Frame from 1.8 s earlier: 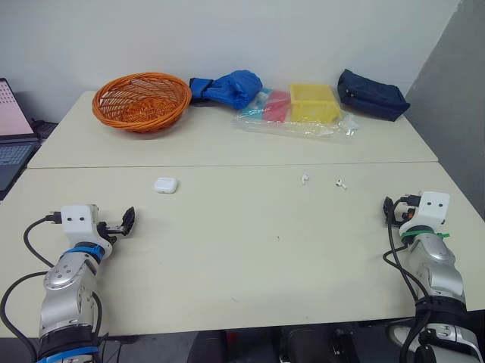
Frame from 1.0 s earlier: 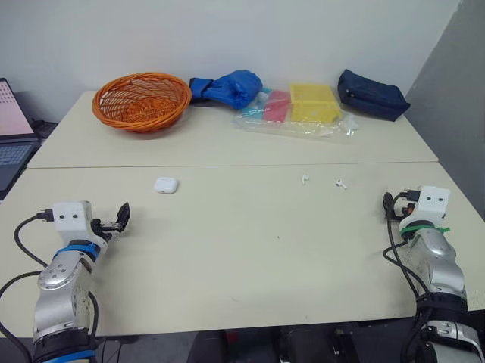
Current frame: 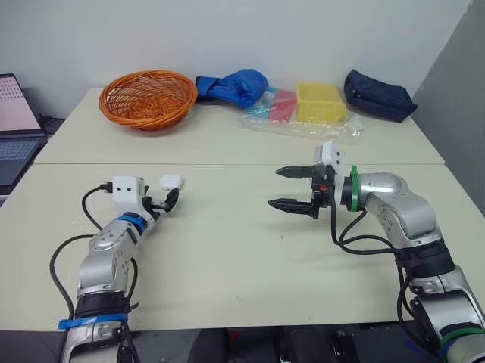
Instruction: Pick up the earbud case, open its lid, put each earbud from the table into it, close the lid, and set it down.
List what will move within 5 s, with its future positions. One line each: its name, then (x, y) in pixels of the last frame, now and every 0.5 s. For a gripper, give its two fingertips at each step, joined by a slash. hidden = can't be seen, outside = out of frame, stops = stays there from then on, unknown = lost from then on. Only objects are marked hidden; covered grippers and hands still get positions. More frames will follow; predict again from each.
white earbud case: (171, 182) (170, 182) (169, 182) (201, 168) (232, 168) (240, 167) (242, 167) (243, 167) (244, 166) (244, 166) (257, 164)
left gripper: (148, 185)/(178, 188) (151, 183)/(179, 185) (153, 180)/(180, 183) (196, 158)/(210, 177) (231, 153)/(233, 181) (241, 153)/(239, 182) (243, 153)/(243, 182) (244, 152)/(243, 182) (244, 152)/(244, 181) (245, 151)/(245, 181) (230, 144)/(229, 186)
right gripper: (268, 202)/(275, 172) (270, 200)/(279, 170) (272, 197)/(282, 168) (258, 192)/(269, 166) (223, 187)/(240, 163) (218, 178)/(236, 161) (224, 174)/(238, 163) (226, 176)/(239, 162) (230, 177)/(242, 164) (233, 177)/(246, 166) (247, 174)/(258, 164)

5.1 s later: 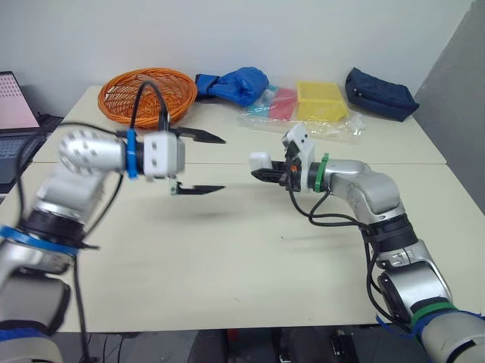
white earbud case: (261, 163) (245, 185) (238, 184) (236, 184) (235, 184) (234, 184) (229, 176) (230, 165) (241, 171) (236, 166) (227, 159)
left gripper: (226, 142)/(225, 187) (229, 160)/(224, 181) (233, 171)/(228, 188) (236, 174)/(231, 190) (236, 175)/(233, 190) (233, 176)/(234, 191) (226, 170)/(231, 183) (225, 162)/(234, 170) (235, 170)/(246, 179) (230, 166)/(242, 174) (222, 159)/(234, 166)
right gripper: (251, 173)/(261, 163) (236, 196)/(246, 183) (231, 194)/(241, 181) (230, 194)/(239, 180) (229, 194)/(239, 180) (232, 193)/(241, 175) (250, 181)/(260, 152) (262, 168)/(272, 131) (243, 174)/(251, 137) (251, 174)/(263, 143) (270, 177)/(286, 156)

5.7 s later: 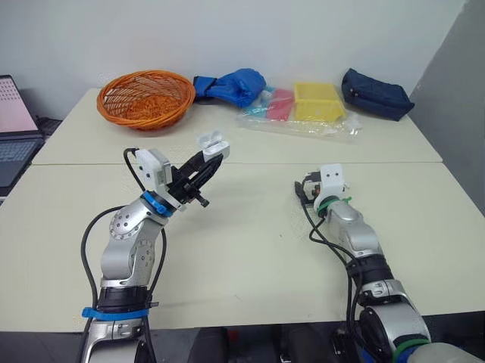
white earbud case: (214, 148) (215, 150) (216, 152) (217, 154) (218, 155) (217, 155) (217, 153) (217, 152) (223, 152) (233, 151) (234, 153)
white earbud: hidden hidden hidden (395, 229) hidden hidden (420, 247) (420, 248) (347, 204) (226, 130) (231, 141)
left gripper: (211, 150)/(223, 155) (212, 152)/(224, 157) (213, 154)/(225, 159) (214, 156)/(226, 161) (214, 157)/(226, 162) (214, 157)/(226, 162) (214, 155)/(226, 160) (214, 154)/(227, 160) (219, 154)/(232, 159) (229, 153)/(242, 158) (231, 154)/(244, 159)
right gripper: (296, 181)/(318, 175) (327, 199)/(342, 192) (358, 217)/(365, 208) (390, 234)/(389, 225) (403, 247)/(402, 235) (410, 250)/(408, 235) (416, 255)/(413, 240) (416, 256)/(414, 244) (342, 208)/(344, 200) (220, 129)/(227, 123) (226, 142)/(232, 135)

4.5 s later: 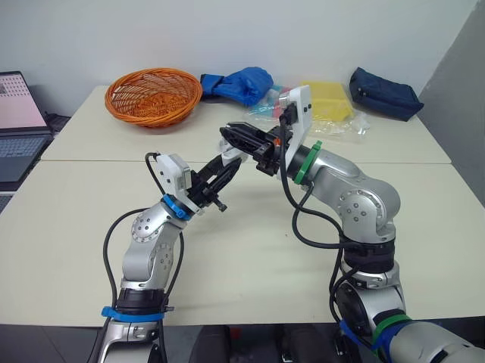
white earbud case: (233, 151) (234, 153) (235, 154) (236, 153) (234, 155) (234, 155) (234, 154) (233, 154) (233, 159) (234, 164) (235, 164)
white earbud: (226, 130) (231, 141) (232, 147) (231, 152) (229, 156) (229, 157) (229, 156) (228, 156) (229, 161) (230, 166) (231, 166)
white earbud: hidden hidden hidden hidden (348, 183) (347, 182) (348, 182) (355, 188) (393, 219) (430, 250) (434, 254)
left gripper: (229, 153)/(242, 158) (231, 154)/(244, 159) (231, 155)/(244, 160) (230, 155)/(243, 160) (229, 157)/(241, 163) (228, 157)/(240, 163) (229, 156)/(241, 162) (228, 156)/(240, 162) (229, 161)/(241, 167) (230, 166)/(242, 172) (230, 166)/(242, 172)
right gripper: (220, 129)/(227, 123) (226, 142)/(232, 135) (225, 149)/(236, 139) (223, 155)/(241, 140) (302, 156)/(324, 140) (330, 186)/(351, 171) (333, 189)/(352, 174) (347, 191)/(354, 185) (386, 225)/(390, 217) (426, 258)/(426, 249) (427, 260)/(427, 241)

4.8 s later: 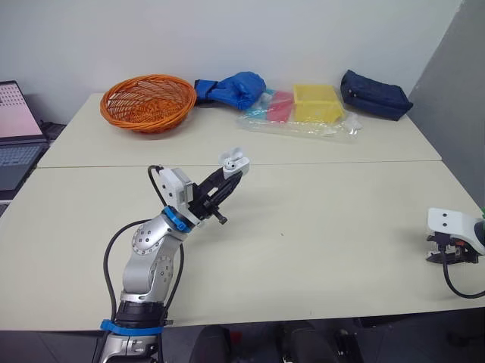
white earbud case: (235, 164) (235, 164) (235, 164) (236, 164) (238, 165) (236, 162) (241, 157) stops
white earbud: (231, 166) (231, 166) (231, 166) (231, 166) (233, 167) (233, 164) (236, 160) stops
white earbud: (433, 253) (435, 255) (436, 256) (436, 256) (433, 256) (310, 168) (255, 139) (252, 139) (249, 140) (250, 144) (251, 149)
left gripper: (230, 166)/(242, 172) (230, 166)/(242, 172) (230, 166)/(242, 172) (231, 166)/(243, 172) (233, 167)/(245, 172) (232, 165)/(244, 170) (236, 160)/(249, 166) stops
right gripper: (426, 259)/(427, 240) (428, 262)/(427, 242) (431, 266)/(429, 247) (434, 267)/(430, 247) (431, 261)/(428, 252) (305, 172)/(312, 163) (249, 141)/(257, 135) (246, 141)/(254, 135) (243, 141)/(250, 135) (244, 146)/(251, 138) (250, 140)/(258, 132)

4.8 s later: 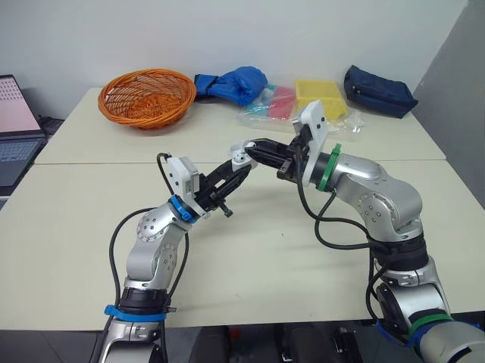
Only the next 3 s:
white earbud case: (243, 156) (244, 156) (249, 159) (252, 165) (251, 181) (249, 204) (246, 216)
white earbud: (250, 147) (251, 152) (257, 157) hidden hidden hidden hidden
left gripper: (239, 158)/(252, 164) (239, 158)/(252, 165) (244, 161)/(255, 168) (246, 164)/(257, 173) (247, 179)/(256, 186) (249, 202)/(254, 205) (247, 216)/(251, 211)
right gripper: (244, 149)/(252, 141) (258, 127)/(268, 120) (256, 131)/(264, 125) (245, 148)/(251, 142) (259, 180)/(264, 162) (288, 225)/(293, 188) (283, 231)/(288, 194)

